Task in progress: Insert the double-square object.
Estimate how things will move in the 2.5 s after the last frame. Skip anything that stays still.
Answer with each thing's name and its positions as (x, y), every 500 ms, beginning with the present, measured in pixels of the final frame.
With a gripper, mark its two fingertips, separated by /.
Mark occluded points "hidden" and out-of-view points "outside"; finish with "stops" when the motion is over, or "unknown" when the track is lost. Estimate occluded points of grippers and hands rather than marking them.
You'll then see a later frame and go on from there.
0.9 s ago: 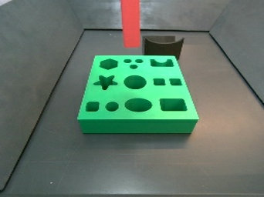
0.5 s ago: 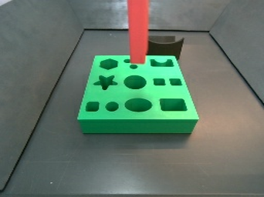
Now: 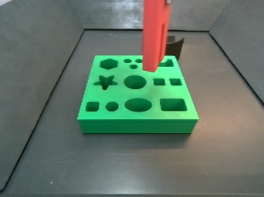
red double-square peg: (156, 21) (167, 23) (169, 29) (177, 36) (180, 48) (174, 51)
gripper: (171, 1)/(148, 0) (182, 7)/(163, 4) (179, 16)/(165, 12) (185, 26)/(176, 20) (186, 42)/(181, 34) (178, 46)/(173, 38)

